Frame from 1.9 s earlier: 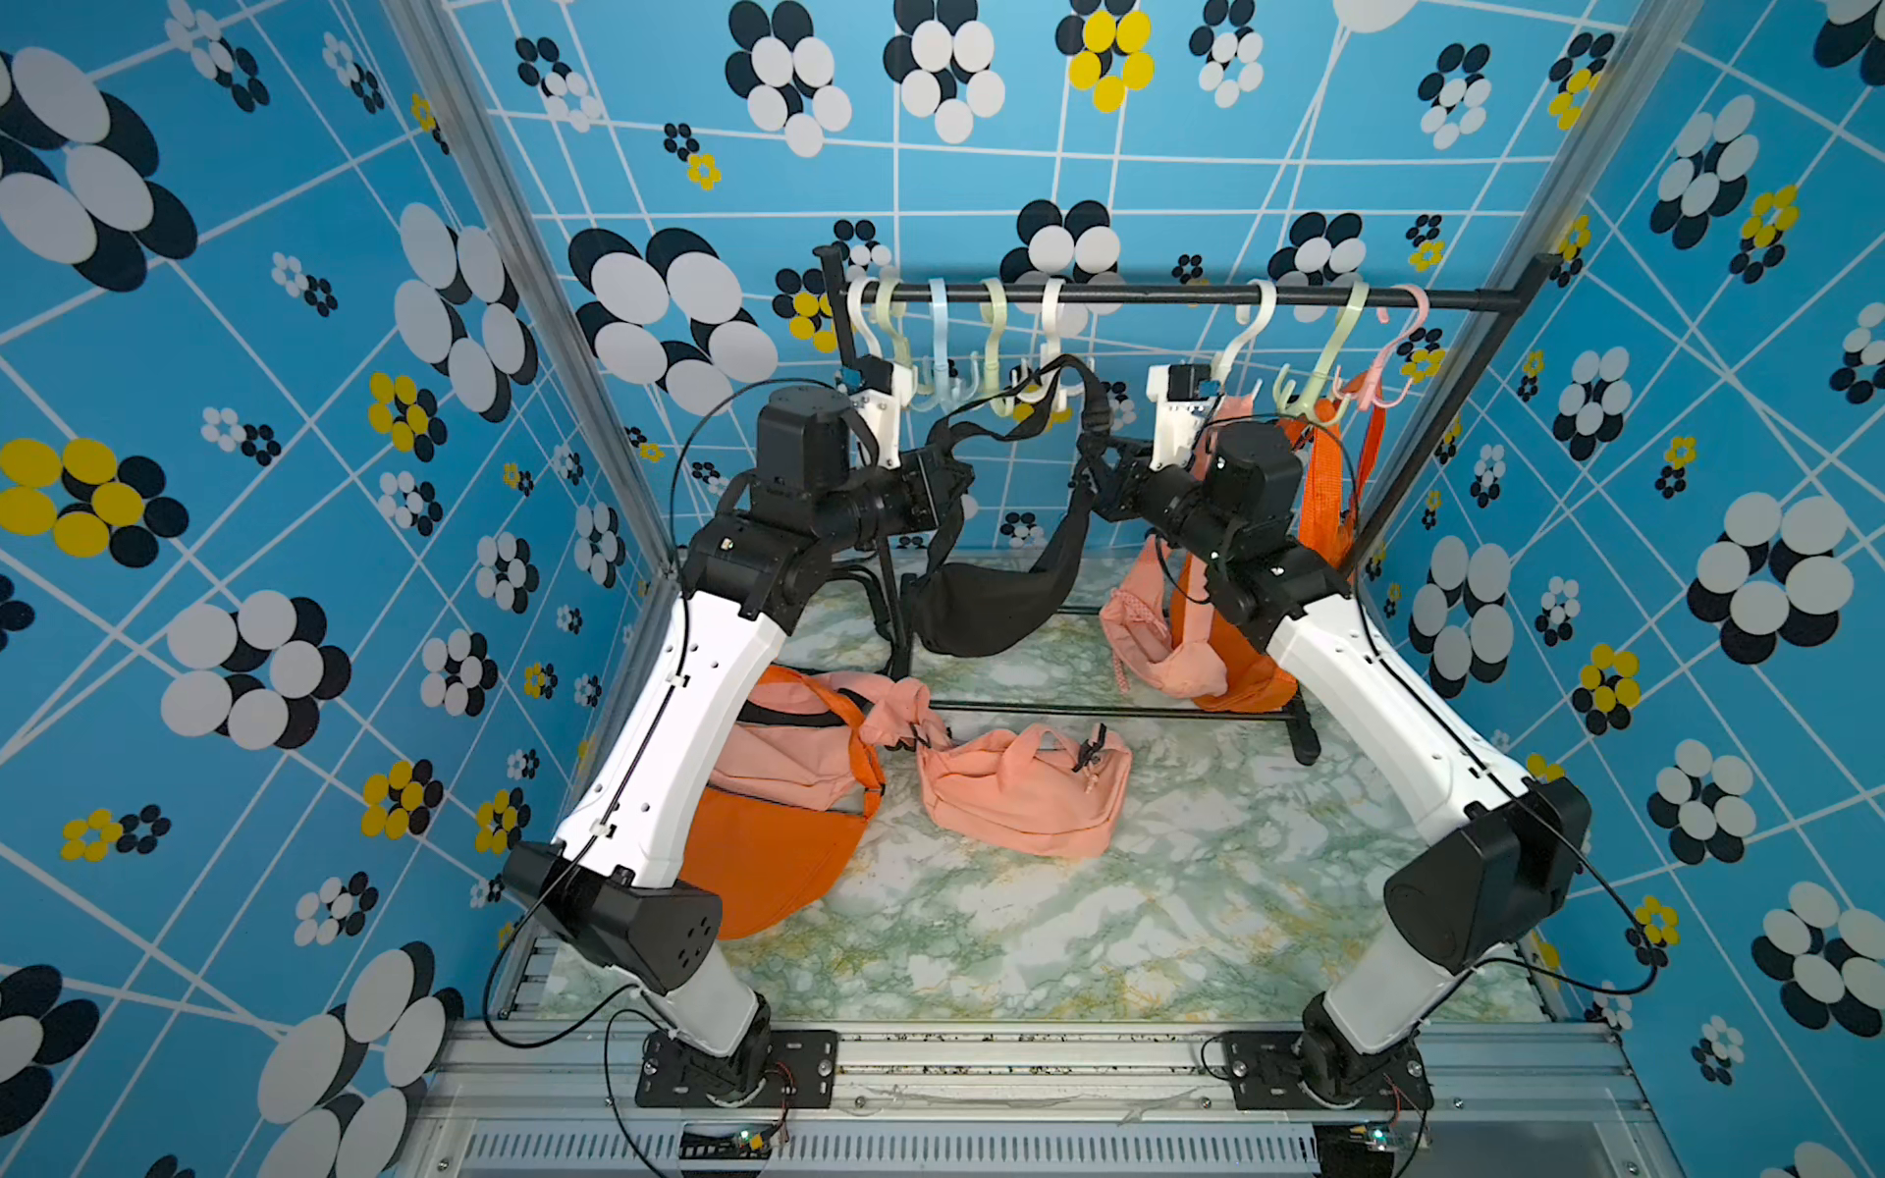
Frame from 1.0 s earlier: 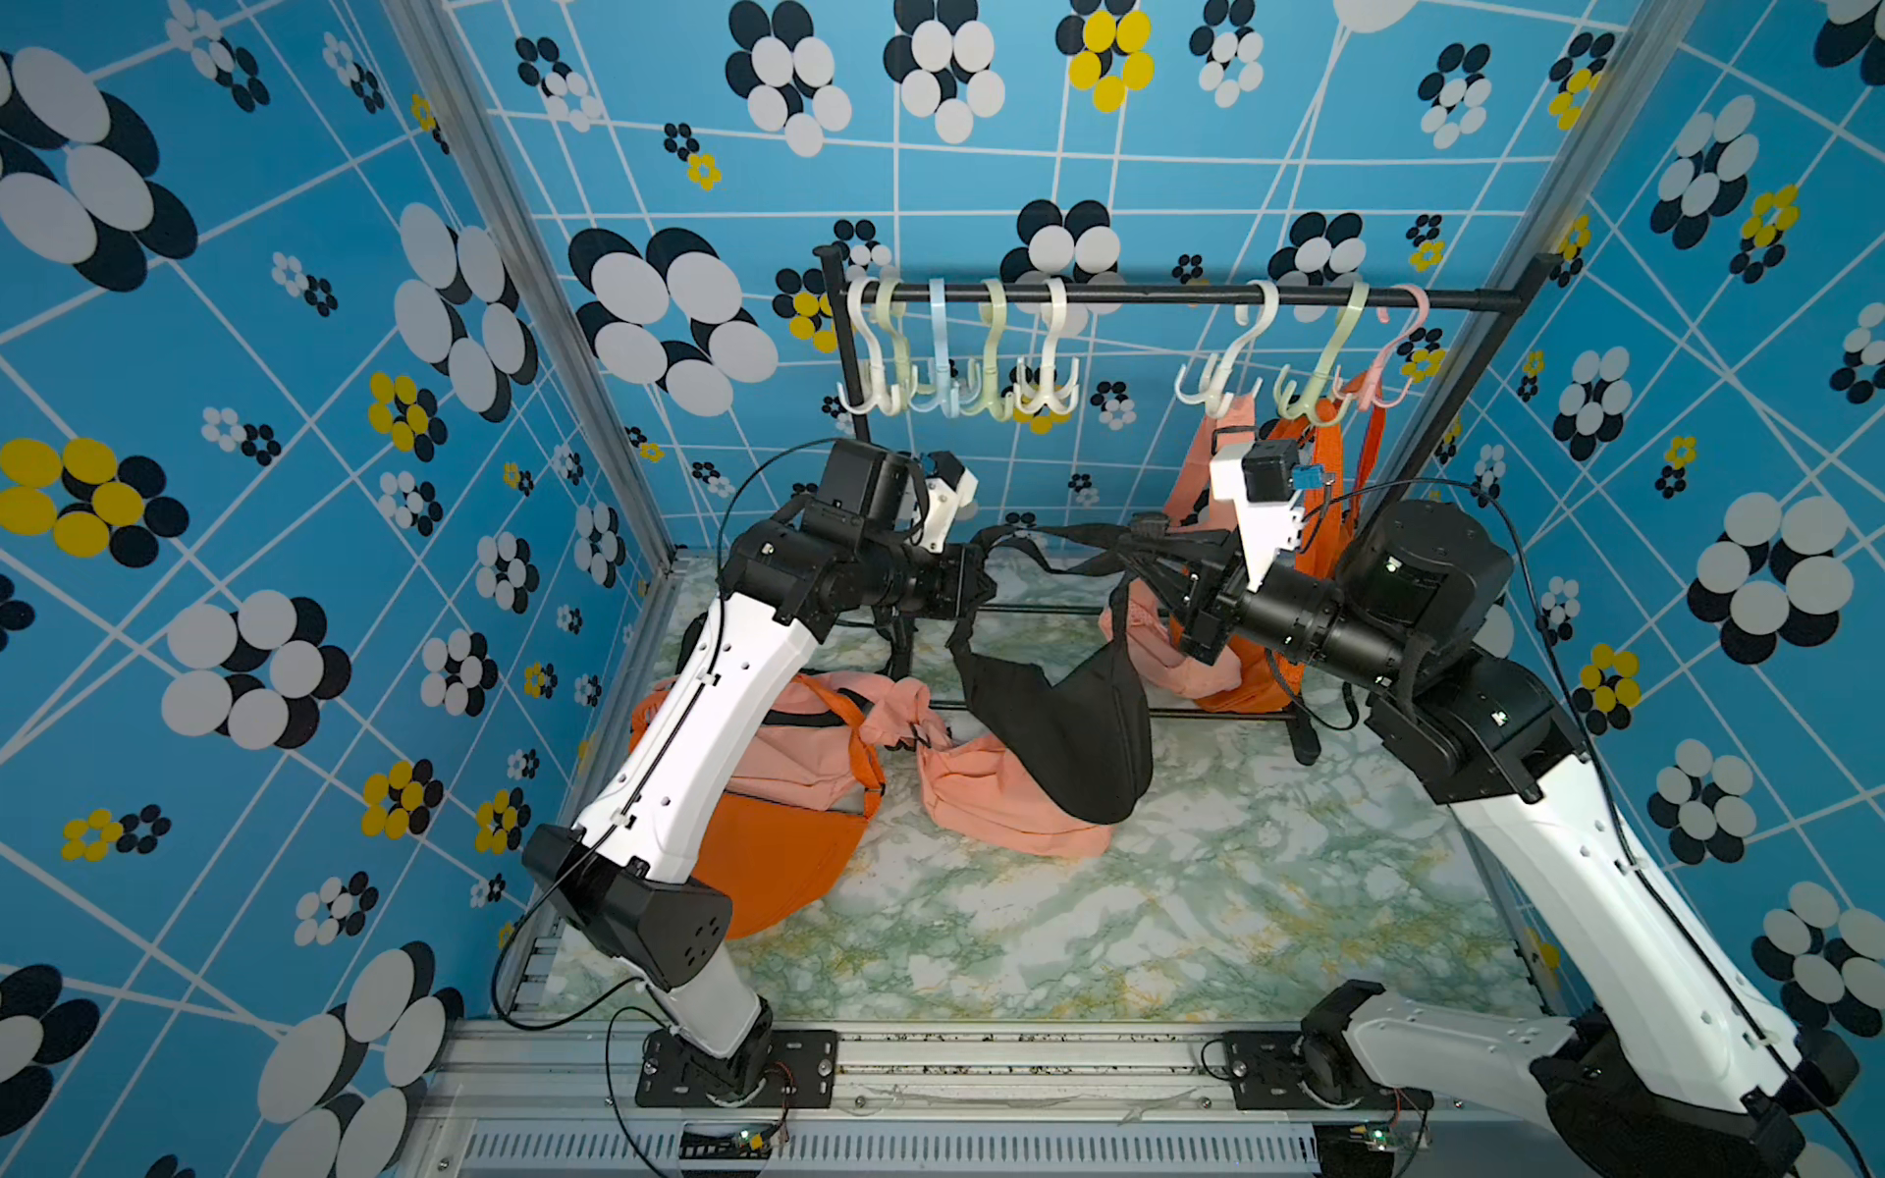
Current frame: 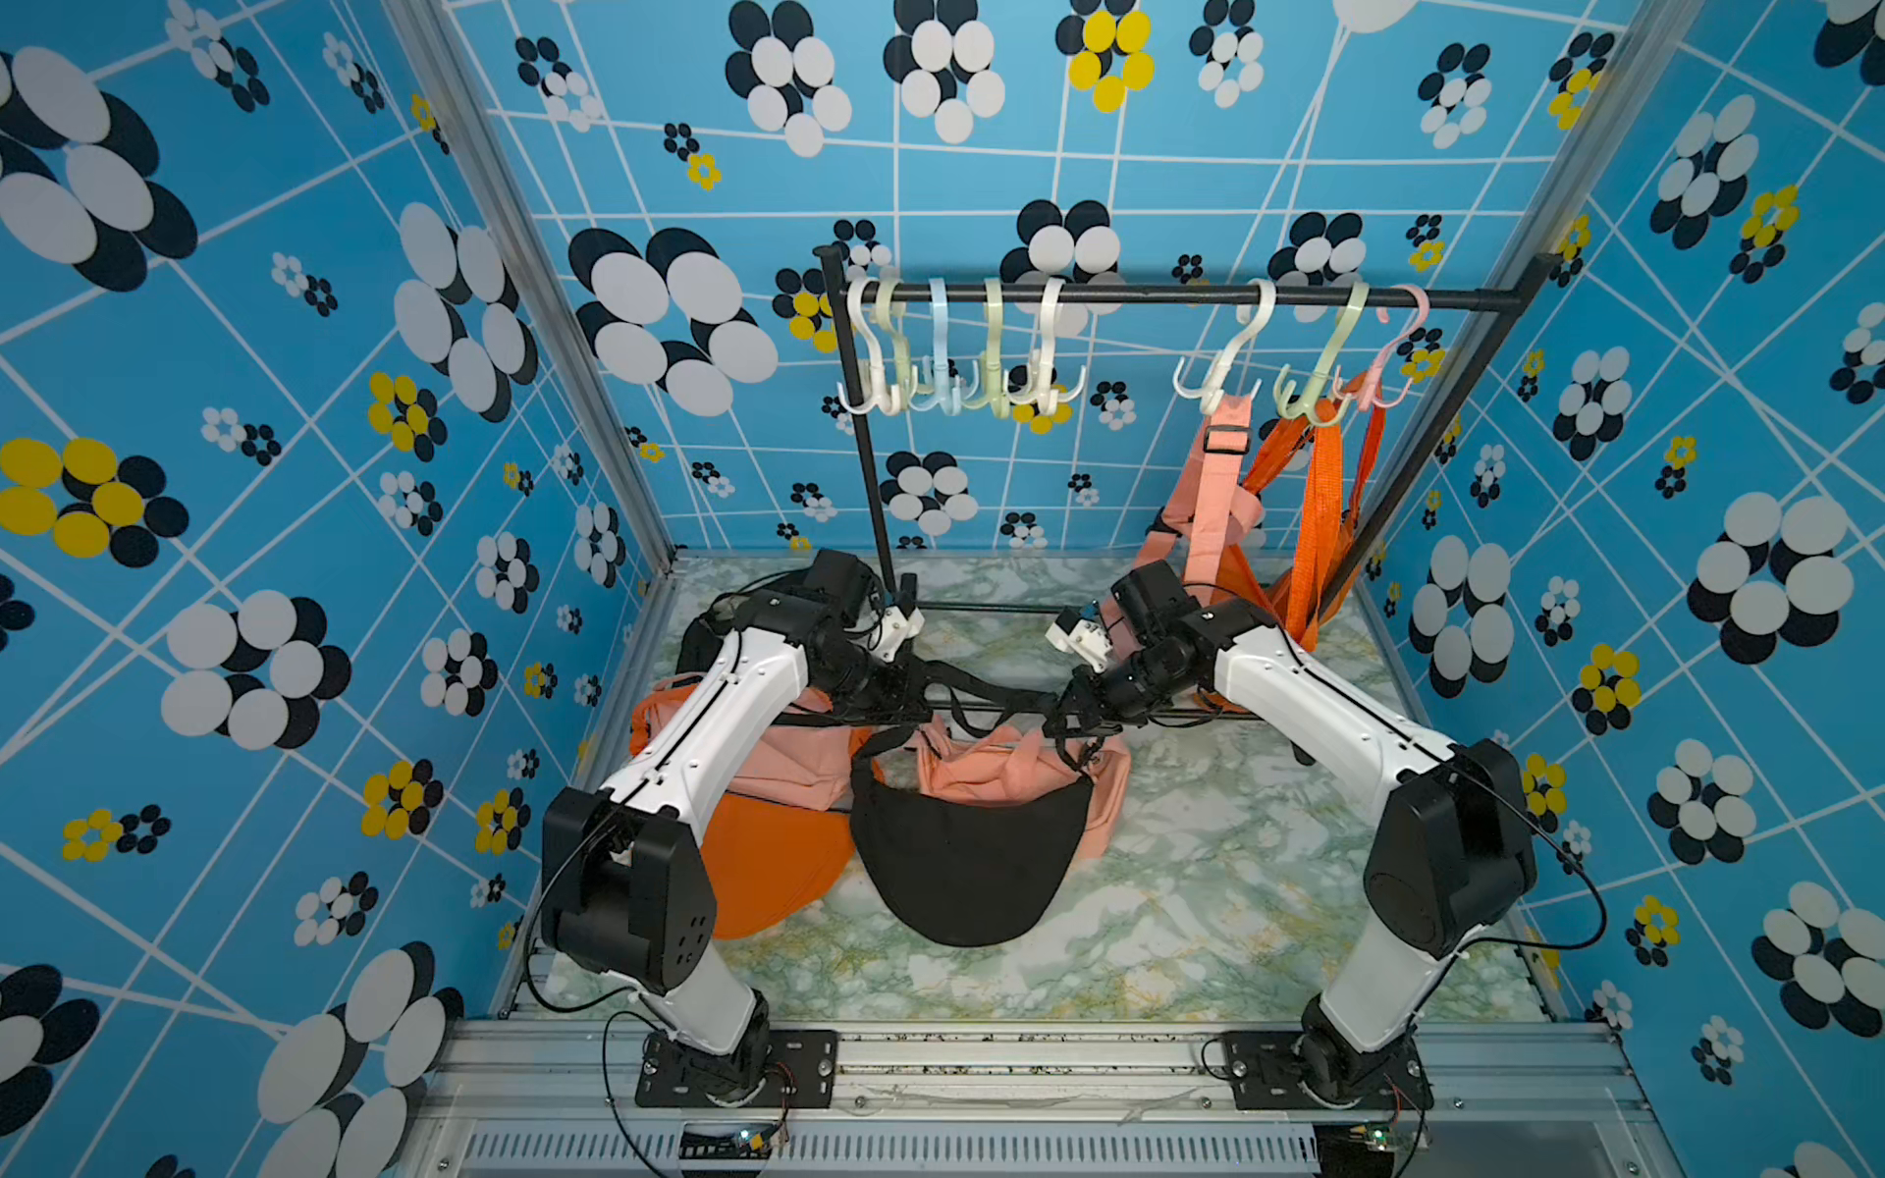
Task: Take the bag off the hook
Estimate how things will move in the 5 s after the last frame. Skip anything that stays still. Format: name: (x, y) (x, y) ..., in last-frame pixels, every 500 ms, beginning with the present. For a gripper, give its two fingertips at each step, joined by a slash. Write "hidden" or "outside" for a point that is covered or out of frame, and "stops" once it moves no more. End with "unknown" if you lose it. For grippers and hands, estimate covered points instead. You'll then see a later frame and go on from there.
pink belt bag: (1178, 574) (1178, 574) (1178, 574) (1178, 574) (1184, 574) (1172, 568) (1054, 589) (1020, 578) (1026, 573) (1089, 537) (1099, 624)
white plastic hook: (1228, 350) (1228, 350) (1228, 350) (1228, 350) (1228, 350) (1225, 348) (1131, 345) (1099, 345) stops
robot's left gripper: (931, 717)/(931, 717) (943, 718)/(943, 718) (911, 708)/(949, 705) (990, 616)/(1048, 628) (1135, 610)/(1190, 628) (1163, 616)/(1164, 616) (1022, 547)/(1023, 547) (988, 552)/(991, 552) (967, 550)/(971, 551) (1025, 533)/(1030, 533) (1040, 505)/(1045, 505)
robot's right gripper: (1046, 733)/(1046, 733) (1112, 742)/(1113, 742) (1104, 766)/(1116, 768) (1140, 685)/(1200, 689) (1233, 658)/(1293, 684) (1219, 642)/(1261, 665) (1156, 566)/(1197, 585) (1067, 474)/(1112, 477) (1091, 453)/(1092, 453) (1171, 378)/(1173, 378) (1186, 413)/(1187, 413)

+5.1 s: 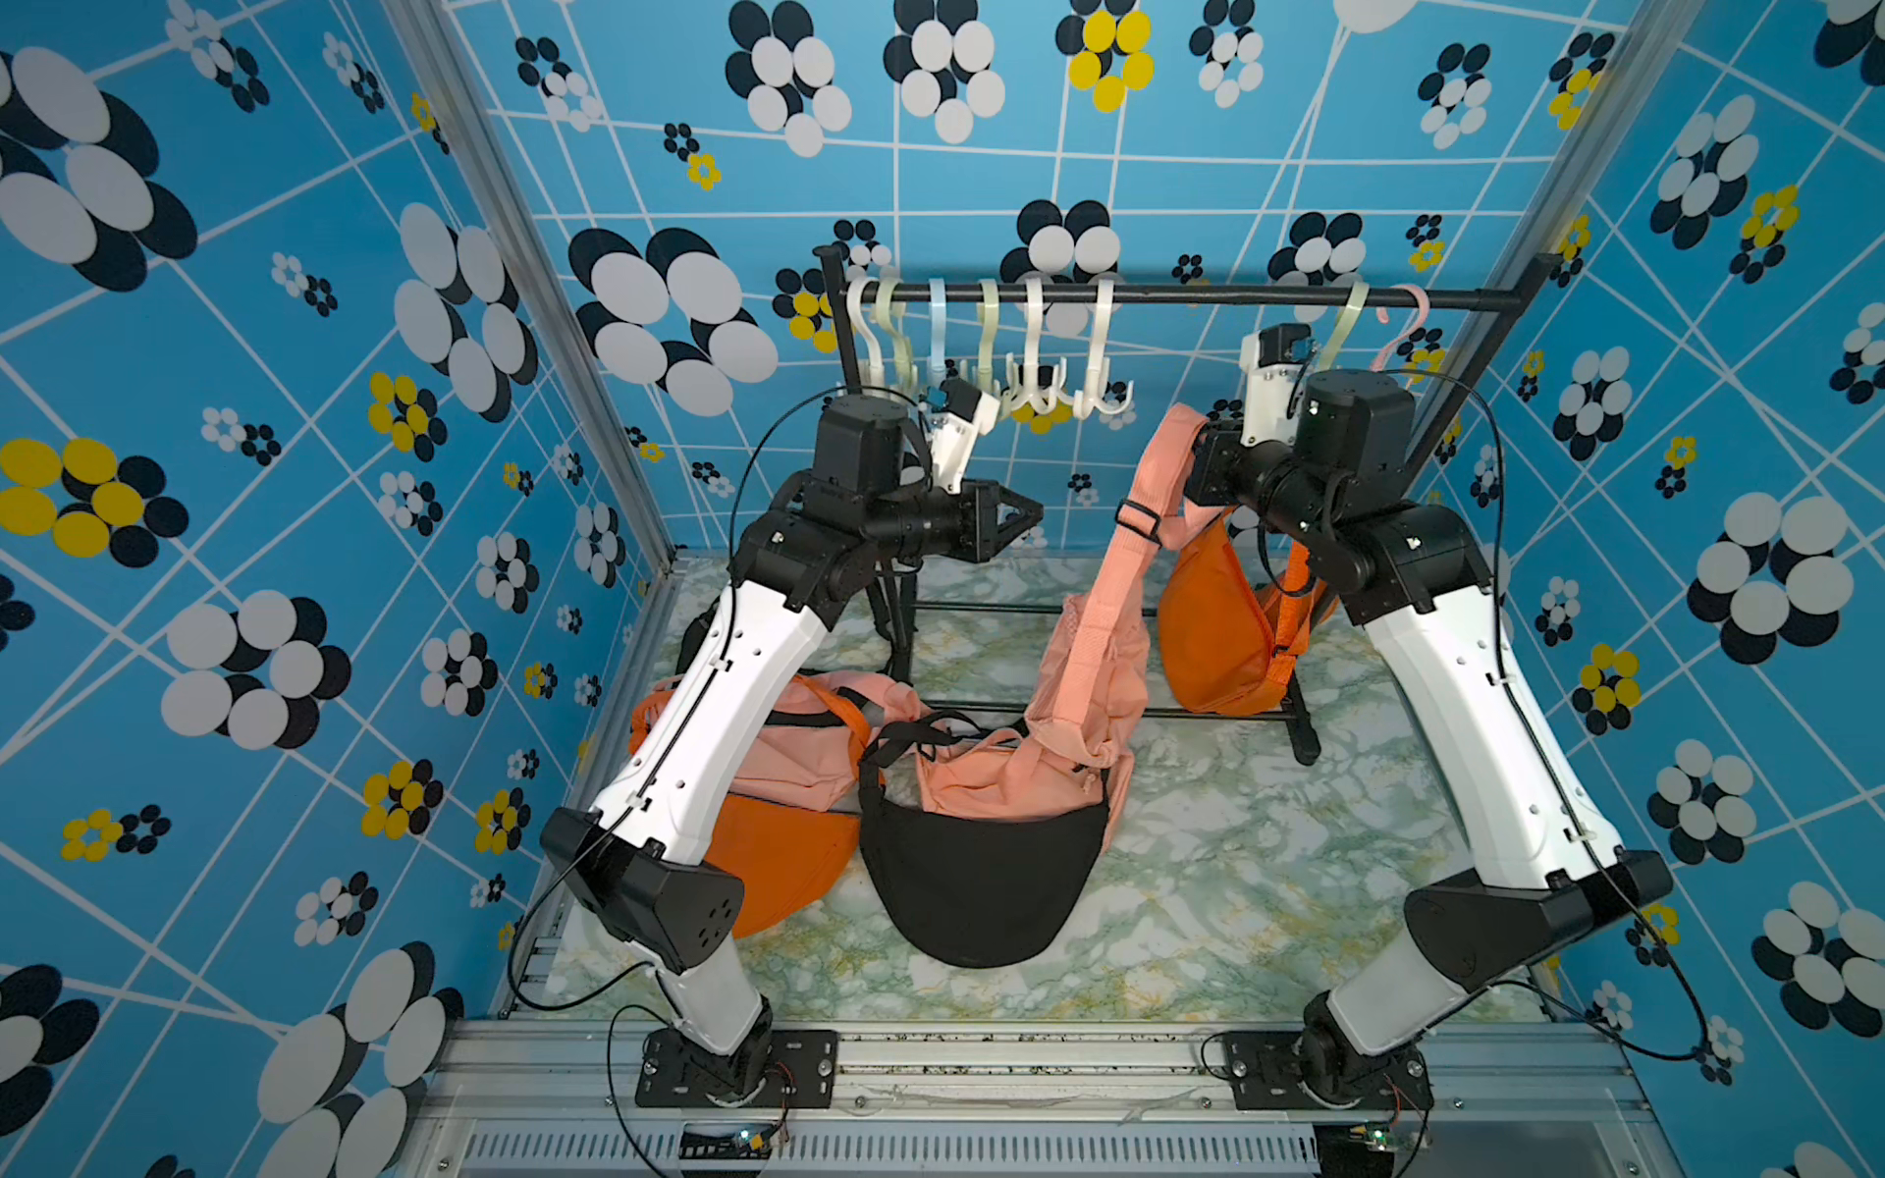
pink belt bag: (1099, 648) (1181, 638) (1134, 692) (1202, 677) (1187, 692) (1250, 701) (1258, 751) (1227, 753) (1216, 778) stops
robot's left gripper: (1036, 511)/(1041, 512) (994, 565)/(1052, 580) (1090, 699)/(1134, 744) (1142, 691)/(1188, 730) (1196, 696)/(1196, 696) (1205, 692)/(1205, 692) (1244, 719)/(1244, 719) (1211, 721)/(1211, 721) (1180, 736)/(1180, 736) (1160, 735)/(1179, 739) (1117, 687)/(1160, 698)
robot's right gripper: (1192, 431)/(1193, 431) (1225, 450)/(1227, 450) (1228, 459)/(1229, 459) (1242, 480)/(1244, 480) (1299, 486)/(1300, 486) (1399, 507)/(1402, 507) (1344, 556)/(1345, 556) (1280, 650)/(1281, 650) (1290, 758)/(1291, 759) (1283, 770)/(1309, 800) (1326, 644)/(1384, 702)

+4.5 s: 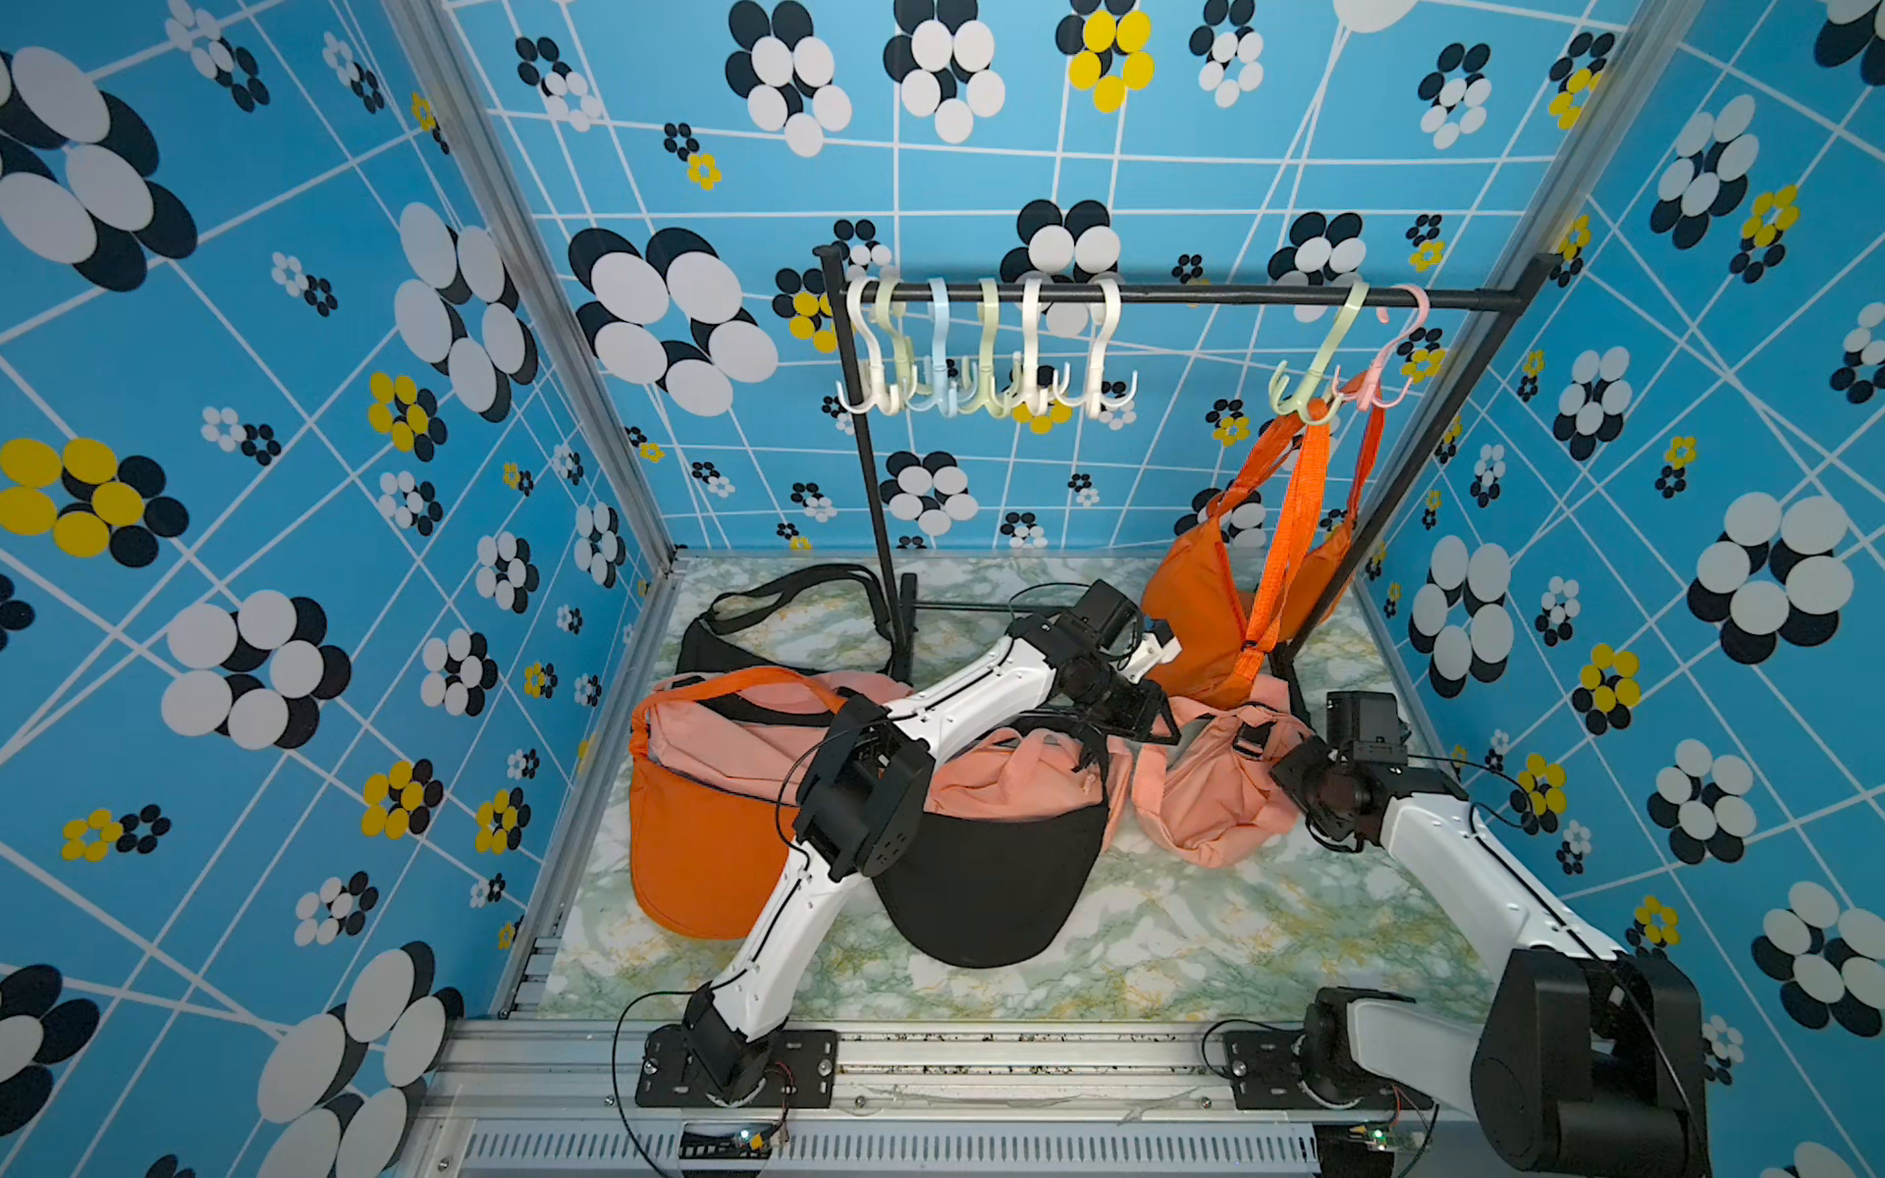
orange crescent bag: (1216, 586) (1215, 586) (1214, 586) (1196, 578) (1162, 582) (1134, 593) (1102, 597) (1058, 593) (1037, 590) stops
pale green plastic hook: (1319, 356) (1319, 356) (1319, 356) (1311, 353) (1269, 350) (1228, 350) (1214, 349) (1191, 348) (1163, 348) stops
robot's left gripper: (1160, 735)/(1179, 739) (1117, 687)/(1160, 698) (1085, 636)/(1141, 652) (1087, 631)/(1144, 643) (1087, 622)/(1144, 636) (1098, 599)/(1107, 602) (1058, 577)/(1058, 577) (999, 549)/(999, 549) (974, 555)/(974, 555) stops
robot's right gripper: (1283, 770)/(1309, 800) (1326, 644)/(1384, 702) (1239, 589)/(1286, 621) (1201, 580)/(1202, 581) (1115, 573)/(1116, 573) (1112, 574)/(1113, 574) (1201, 531)/(1227, 534) (1174, 499)/(1208, 503) (1150, 467)/(1173, 471) (1152, 460)/(1153, 460) (1137, 458)/(1172, 466)

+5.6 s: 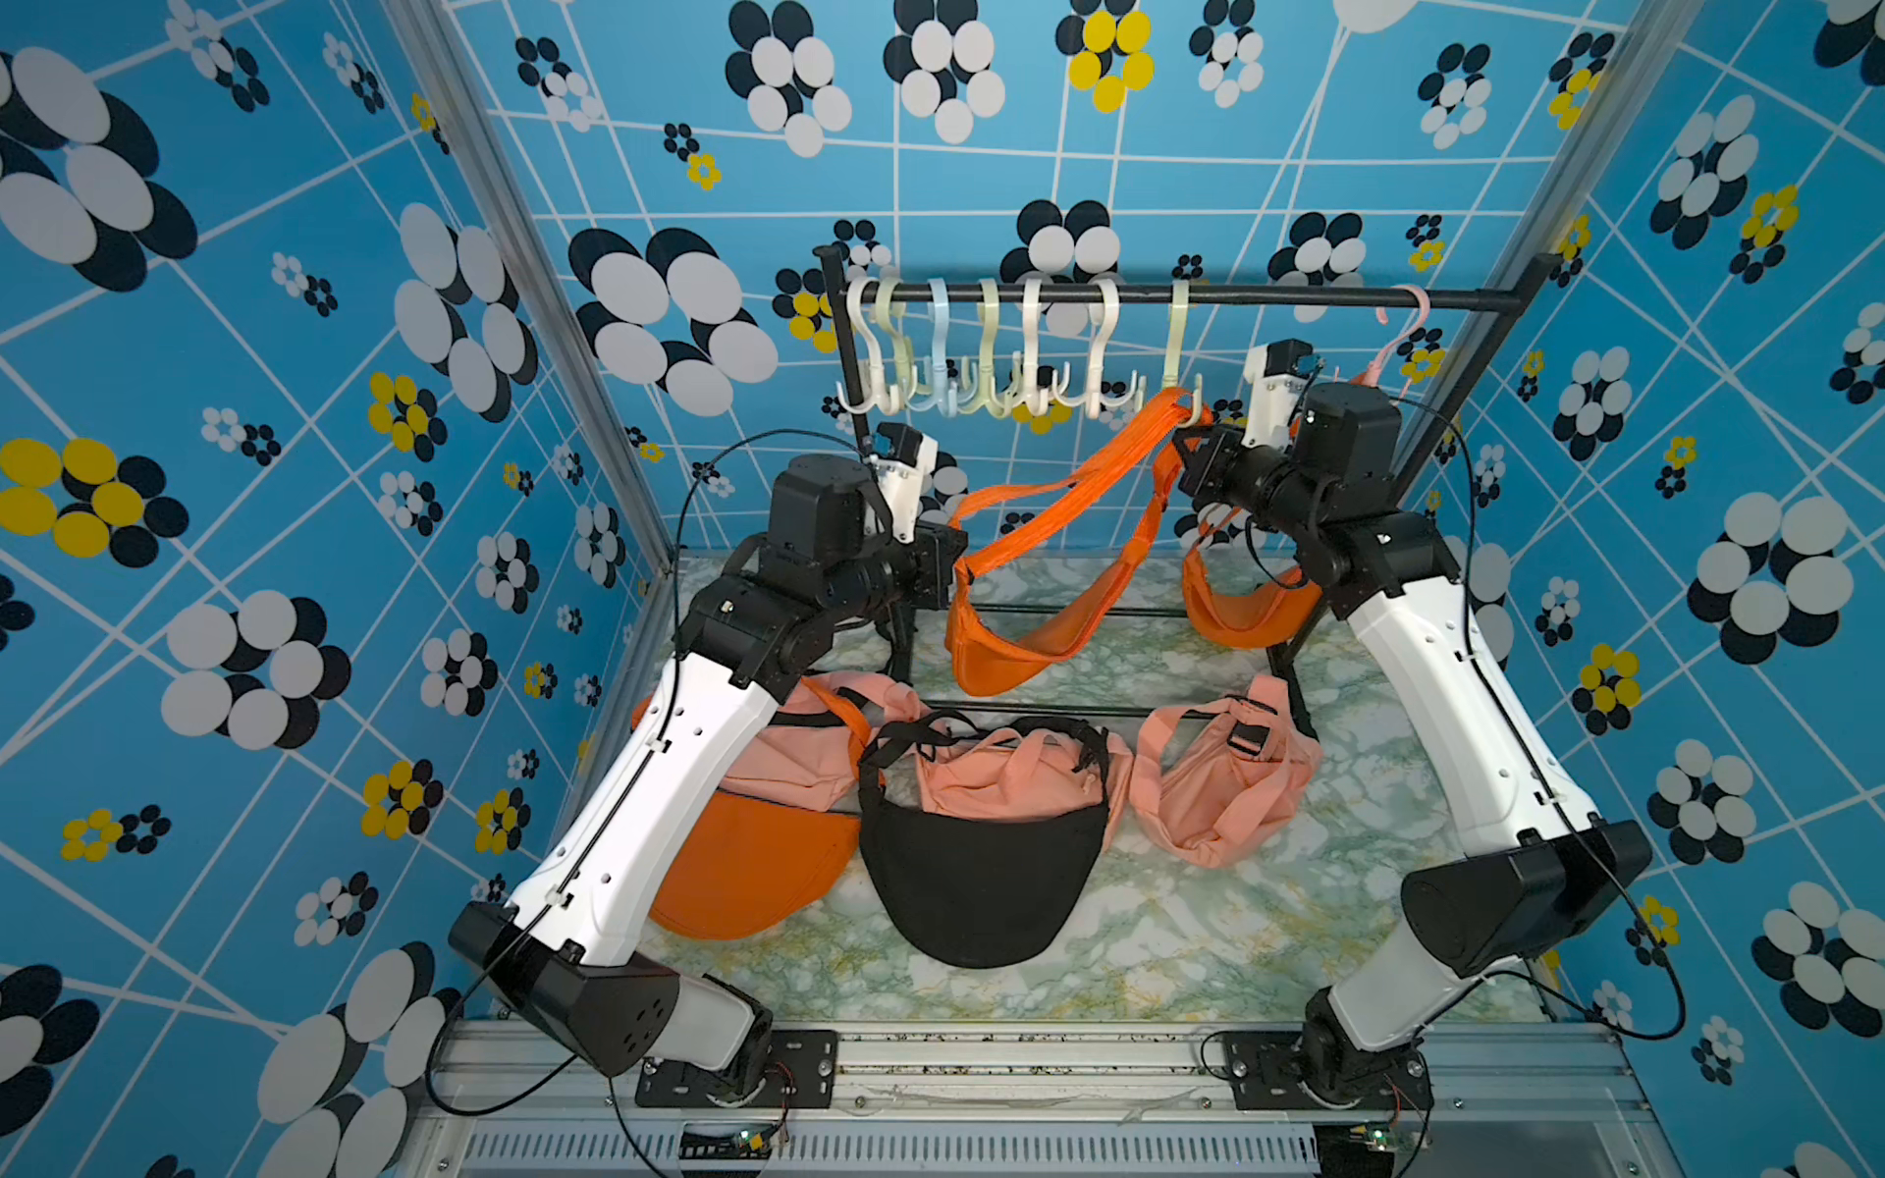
orange crescent bag: (1049, 574) (1092, 552) (1098, 556) (1096, 548) (1105, 515) (1111, 493) (1112, 529) (1052, 585) (1013, 715) (983, 820) (990, 825)
pale green plastic hook: (1172, 350) (1207, 342) (1231, 351) (1216, 353) (1200, 353) (1176, 353) (1142, 350) stops
robot's left gripper: (965, 539)/(965, 539) (1001, 506)/(1001, 506) (1007, 486)/(1007, 486) (989, 478)/(989, 478) (997, 473)/(997, 473) (1013, 482)/(1013, 482) (977, 484)/(977, 484) (906, 527)/(906, 527) (852, 663)/(852, 663) (868, 794)/(868, 793) (868, 721)/(868, 721)
robot's right gripper: (1177, 435)/(1178, 435) (1241, 401)/(1243, 401) (1261, 413)/(1263, 413) (1261, 410)/(1262, 410) (1256, 338)/(1257, 338) (1236, 309)/(1237, 309) (1231, 363)/(1232, 363) (1168, 488)/(1169, 487) (1138, 624)/(1138, 623) (1031, 733)/(1031, 733) (1036, 738)/(1044, 740)

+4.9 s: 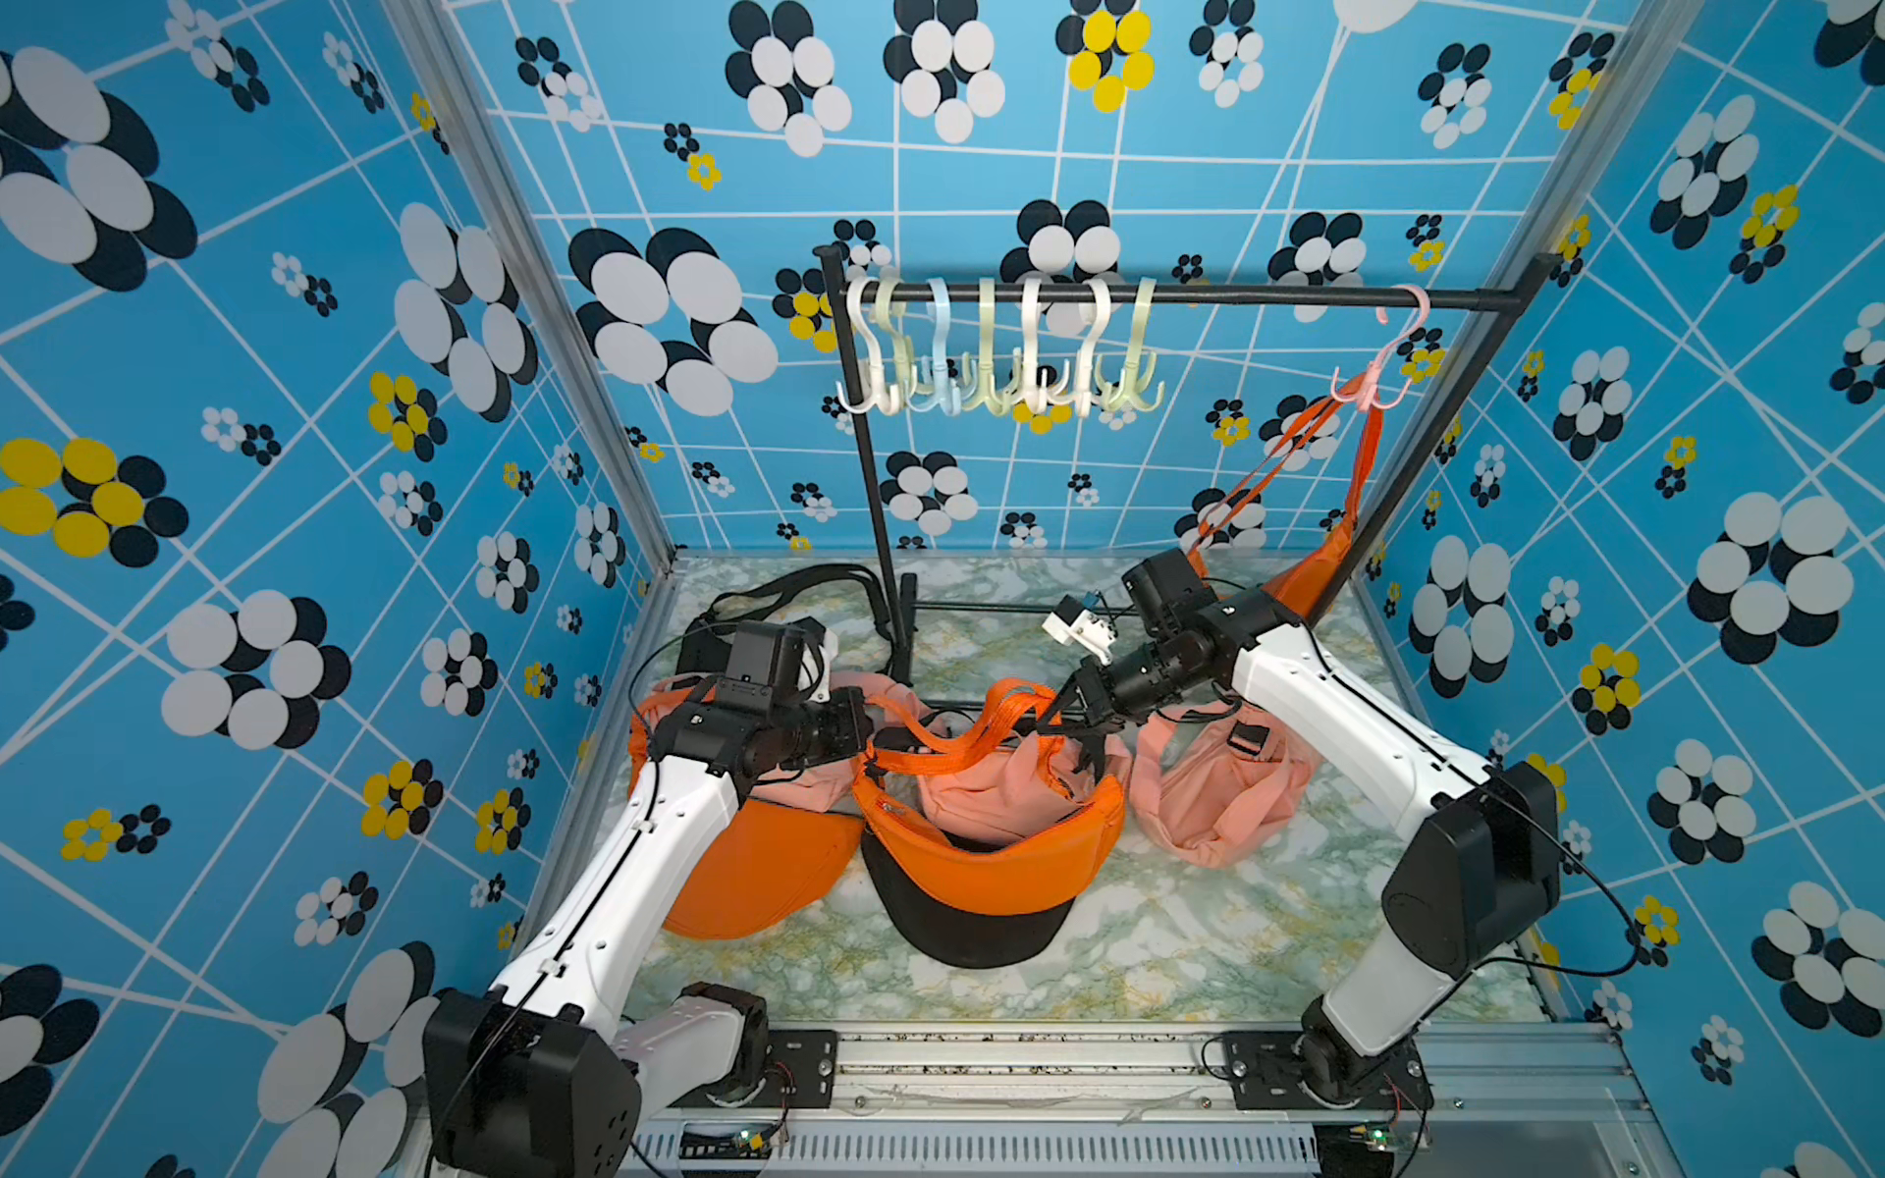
black crescent bag: (984, 866) (984, 866) (984, 866) (979, 866) (978, 856) (982, 849) (987, 843) (990, 837) stops
orange crescent bag: (990, 825) (990, 828) (990, 828) (987, 832) (965, 881) (963, 889) (967, 886) stops
robot's left gripper: (871, 727)/(871, 727) (871, 707)/(871, 707) (866, 705)/(866, 705) (868, 698)/(868, 698) (855, 704)/(855, 704) (867, 772)/(867, 772) (880, 756)/(880, 756) (848, 730)/(908, 706) (831, 690)/(898, 673) (954, 645)/(1023, 654) (1007, 623)/(1072, 634)
robot's right gripper: (1039, 731)/(1039, 731) (989, 824)/(1030, 799) (966, 853)/(998, 809) (980, 846)/(980, 845) (950, 878)/(950, 877) (941, 901)/(941, 901) (961, 876)/(962, 876) (971, 845)/(971, 844) (987, 722)/(1020, 709) (1199, 592)/(1267, 597) (1225, 538)/(1298, 552)

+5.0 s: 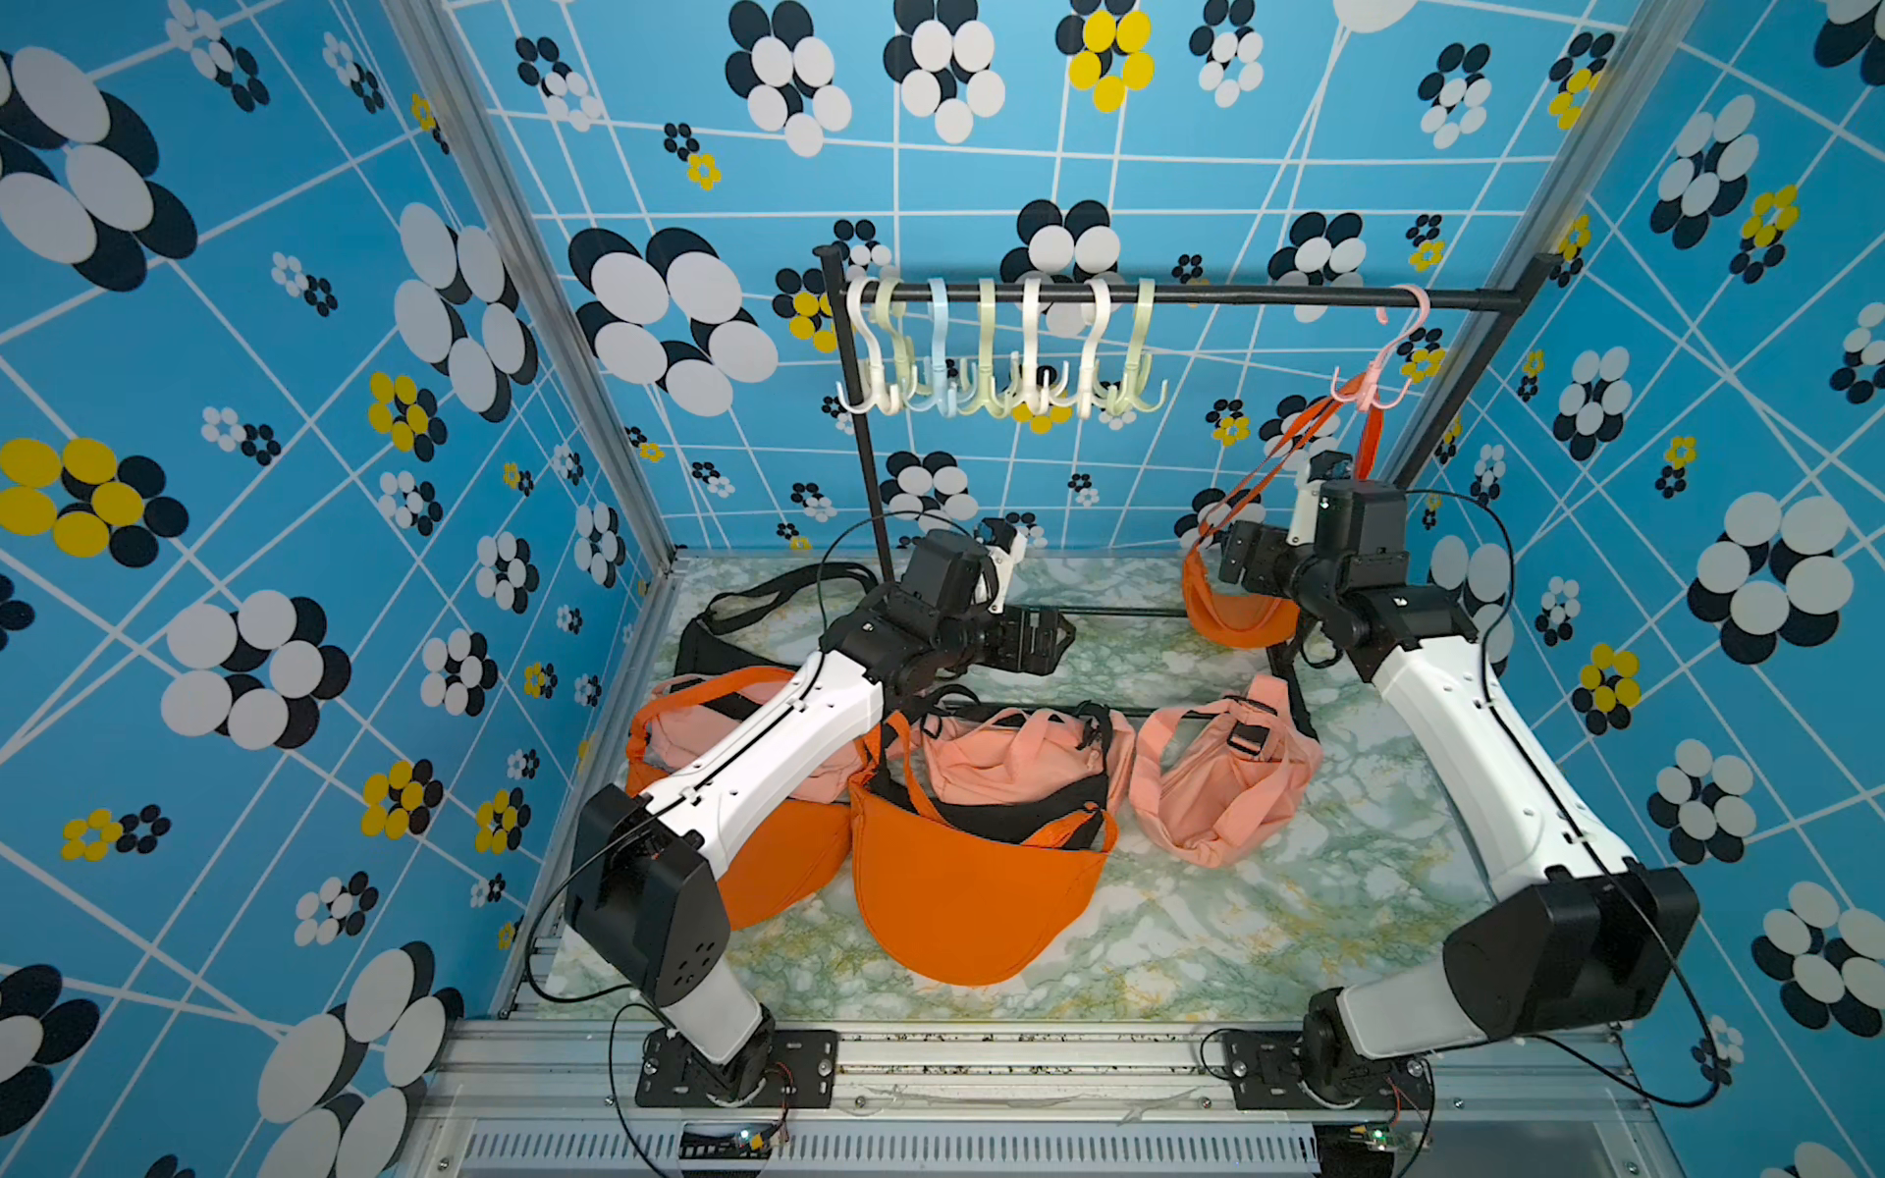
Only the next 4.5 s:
orange crescent bag: (1275, 565) (1267, 560) (1134, 562) (1074, 595) (1061, 663) (1108, 659) (1143, 562) (1286, 562) (1302, 627) (1243, 648)
pink plastic hook: (1381, 350) (1378, 350) (1231, 348) (1173, 350) (1150, 355) (1153, 356) (1159, 352) (1264, 358) (1403, 362) (1384, 362)
robot's left gripper: (1007, 623)/(1072, 634) (987, 615)/(1049, 615) (964, 605)/(1030, 604) (927, 584)/(995, 579) (979, 560)/(1037, 547) (1063, 558)/(1117, 549) (1030, 585)/(1084, 573) (1005, 590)/(1059, 576) (1021, 583)/(1073, 569) (1064, 557)/(1115, 543)
robot's right gripper: (1225, 538)/(1298, 552) (1193, 490)/(1226, 496) (1081, 485)/(1082, 486) (1013, 571)/(1014, 571) (1050, 656)/(1050, 656) (1088, 653)/(1088, 653) (1220, 534)/(1220, 535) (1424, 483)/(1424, 484) (1290, 532)/(1291, 533) (1142, 573)/(1143, 573)

